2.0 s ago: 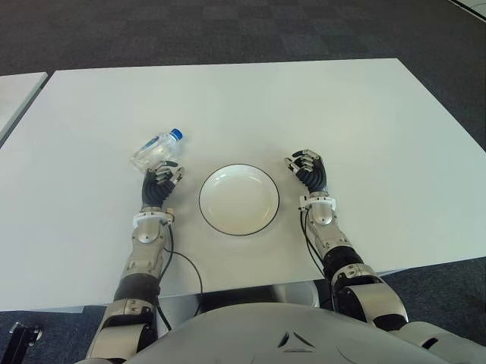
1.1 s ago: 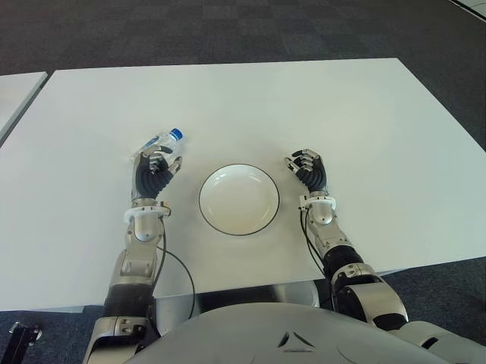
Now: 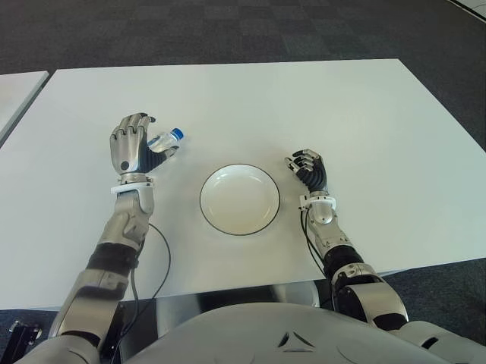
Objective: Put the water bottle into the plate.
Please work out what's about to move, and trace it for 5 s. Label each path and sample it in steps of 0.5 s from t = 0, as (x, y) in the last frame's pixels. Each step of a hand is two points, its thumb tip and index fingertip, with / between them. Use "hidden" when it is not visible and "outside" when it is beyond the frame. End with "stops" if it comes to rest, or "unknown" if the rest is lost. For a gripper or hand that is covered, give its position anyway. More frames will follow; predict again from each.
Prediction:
clear water bottle with blue cap: (156, 150) (156, 150) (157, 150) (158, 151) (158, 151) (155, 153) (154, 158) (152, 158) (150, 157) (148, 156) (154, 153)
left robot hand: (178, 147)/(154, 120) (186, 147)/(158, 113) (189, 152)/(164, 120) (192, 158)/(170, 126) (192, 161)/(172, 132) (187, 161)/(169, 135) (183, 162)/(166, 141) (181, 162)/(164, 141) (180, 162)/(161, 141) (178, 159)/(159, 140) (183, 155)/(163, 137)

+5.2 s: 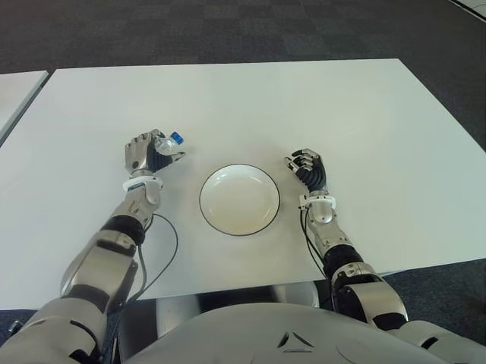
clear water bottle with blue cap: (156, 152) (175, 147) (194, 147) (216, 154) (231, 171) (240, 189) (242, 200) (240, 196) (238, 194) (236, 193) (233, 189)
left robot hand: (185, 154)/(164, 136) (204, 148)/(183, 125) (223, 149)/(204, 120) (244, 160)/(229, 126) (257, 183)/(249, 147) (263, 204)/(261, 170) (264, 219)/(264, 187) (262, 213)/(262, 182) (260, 212)/(263, 174) (258, 210)/(265, 164) (254, 205)/(260, 159)

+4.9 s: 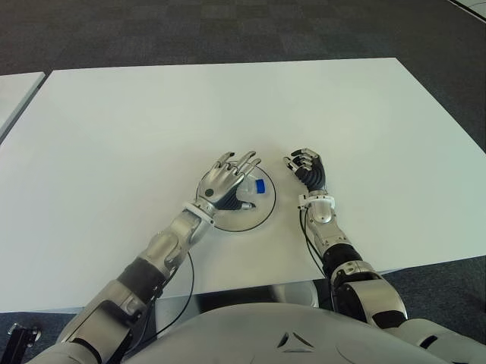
left robot hand: (254, 206)/(260, 160) (254, 201)/(256, 155) (254, 193)/(250, 146) (251, 182)/(236, 135) (241, 170)/(208, 126) (221, 160)/(179, 123) (193, 162)/(158, 140) (177, 167)/(155, 152) (175, 170)/(163, 161) (176, 166)/(167, 162) (181, 163)/(172, 160)

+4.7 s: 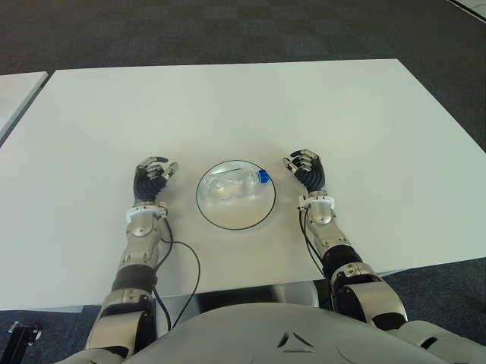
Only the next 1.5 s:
left robot hand: (177, 163)/(168, 160) (183, 163)/(174, 159) (187, 163)/(178, 160) (188, 164)/(180, 160)

